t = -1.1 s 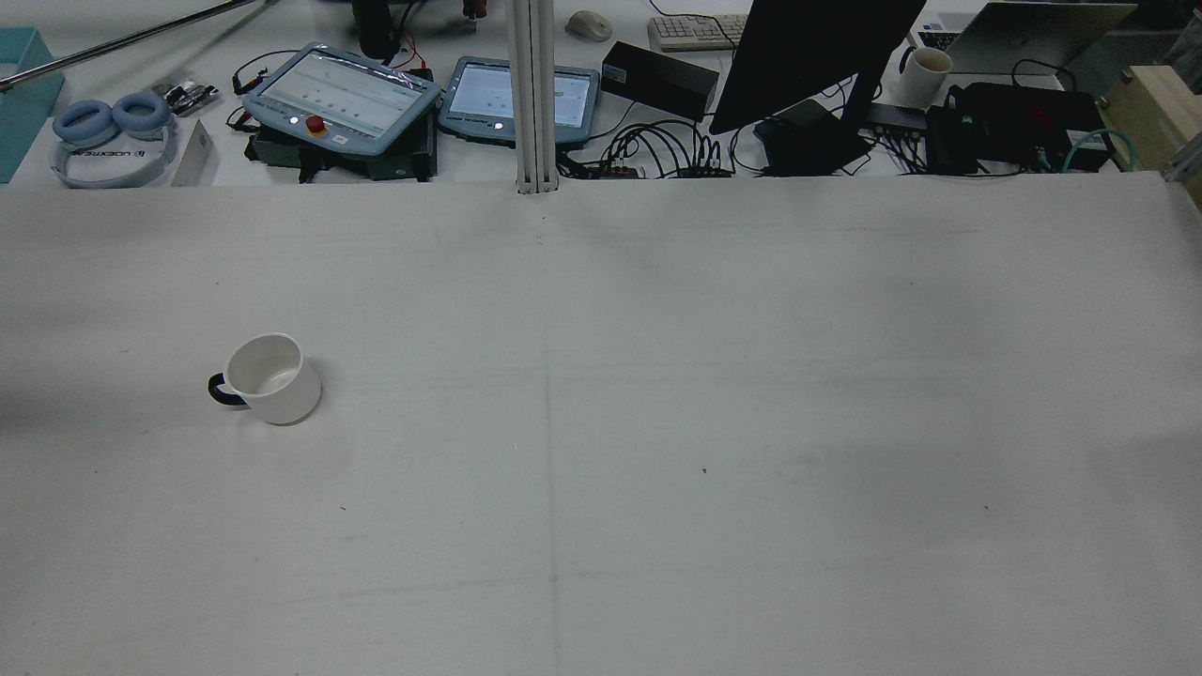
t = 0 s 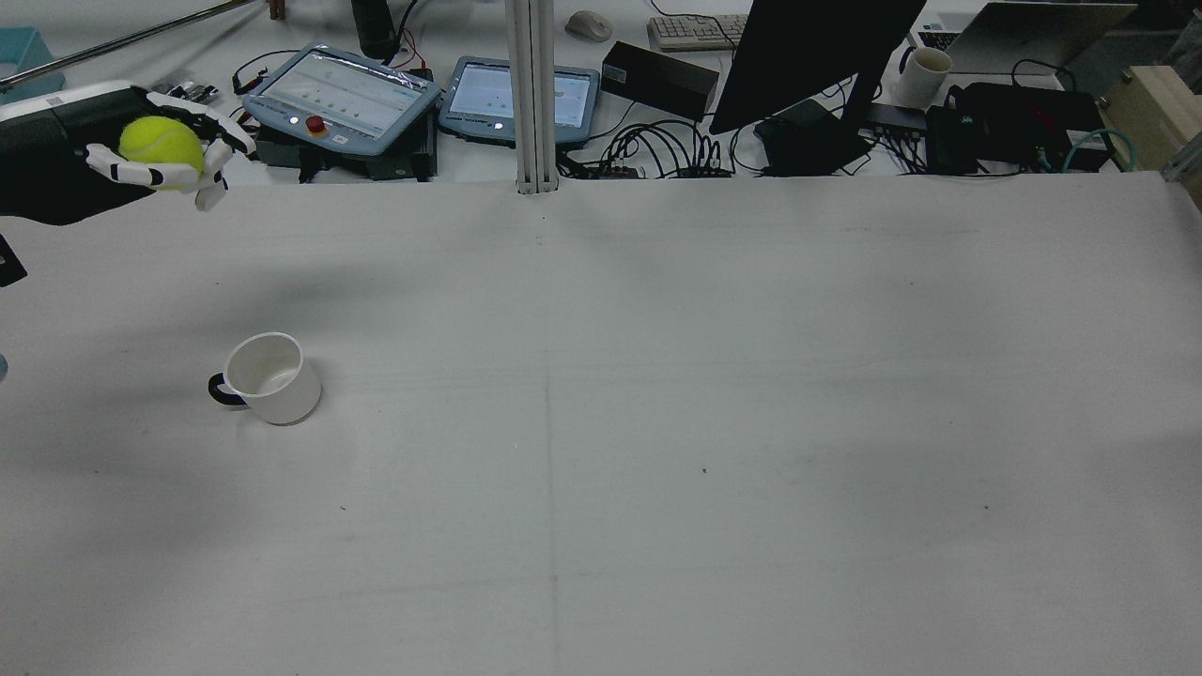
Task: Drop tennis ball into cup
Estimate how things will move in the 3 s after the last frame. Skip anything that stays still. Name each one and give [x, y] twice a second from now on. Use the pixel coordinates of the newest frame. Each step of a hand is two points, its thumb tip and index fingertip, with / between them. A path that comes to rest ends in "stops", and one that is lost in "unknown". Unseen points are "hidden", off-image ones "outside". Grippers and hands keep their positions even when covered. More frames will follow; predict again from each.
yellow tennis ball: [162, 150] [198, 244] [213, 279] [238, 318] [270, 371] stops
robot hand: [195, 178]/[255, 152] [227, 269]/[292, 237] [242, 305]/[305, 234] [242, 310]/[302, 210] [233, 299]/[291, 195] [184, 208]/[231, 101] outside

